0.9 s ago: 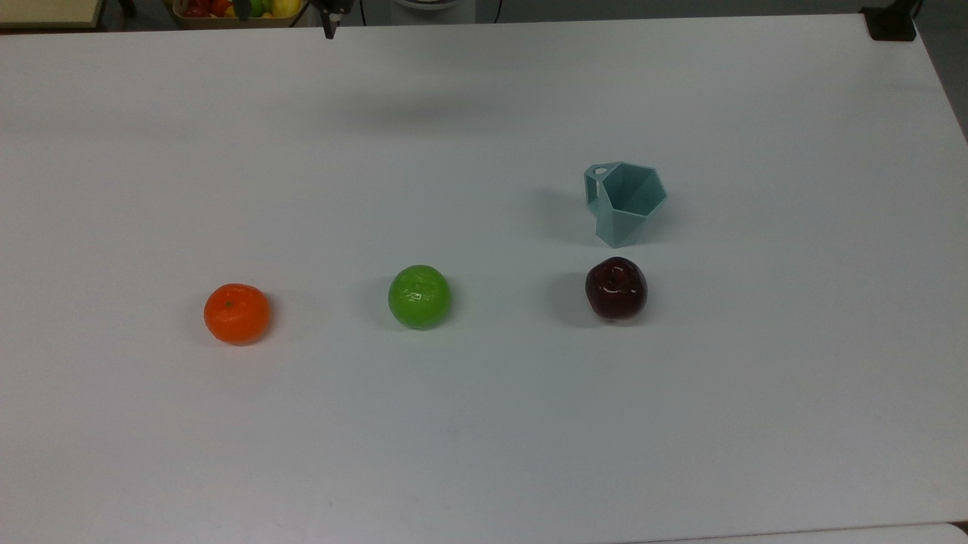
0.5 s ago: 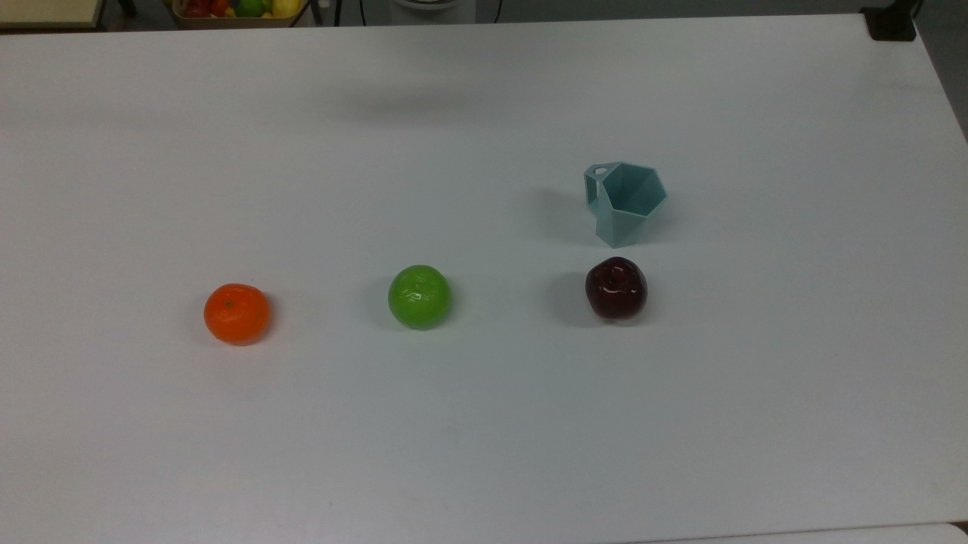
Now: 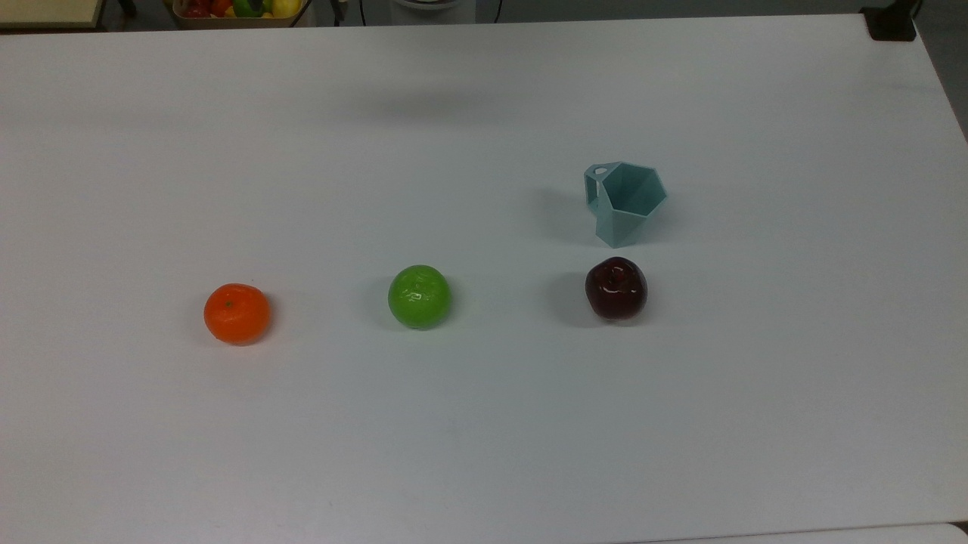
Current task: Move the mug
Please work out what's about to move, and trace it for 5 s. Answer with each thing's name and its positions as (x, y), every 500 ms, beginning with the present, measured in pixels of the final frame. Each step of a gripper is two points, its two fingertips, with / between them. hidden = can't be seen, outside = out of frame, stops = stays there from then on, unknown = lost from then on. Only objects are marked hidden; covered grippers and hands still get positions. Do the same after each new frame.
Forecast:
black two-finger gripper: (253, 11)/(339, 20) (300, 39)/(391, 34) (400, 80)/(481, 56) (481, 116)/(551, 77) (512, 135)/(573, 91) (557, 163)/(609, 119) (563, 182)/(608, 144) (580, 188)/(611, 161) (591, 185)/(602, 174) (591, 186)/(602, 175) (582, 166)/(594, 157)

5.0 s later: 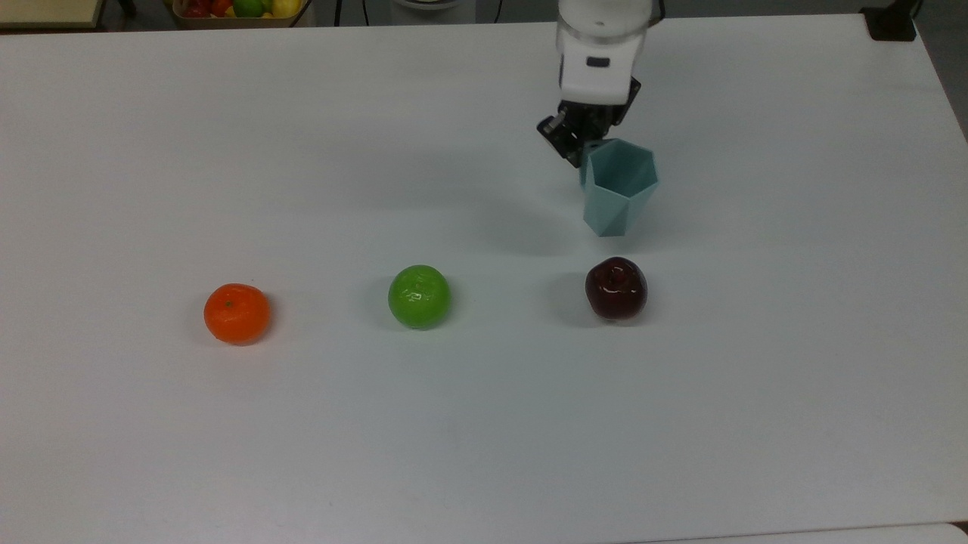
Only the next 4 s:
teal hexagonal mug: (617, 186) (515, 204) (486, 233) (489, 243) stops
black two-finger gripper: (581, 165)/(593, 156) (483, 167)/(502, 159) (461, 196)/(478, 187) (463, 210)/(480, 201) (464, 214)/(482, 204) (460, 218)/(485, 204) (439, 201)/(486, 182) (383, 132)/(457, 119) (322, 65)/(411, 63)

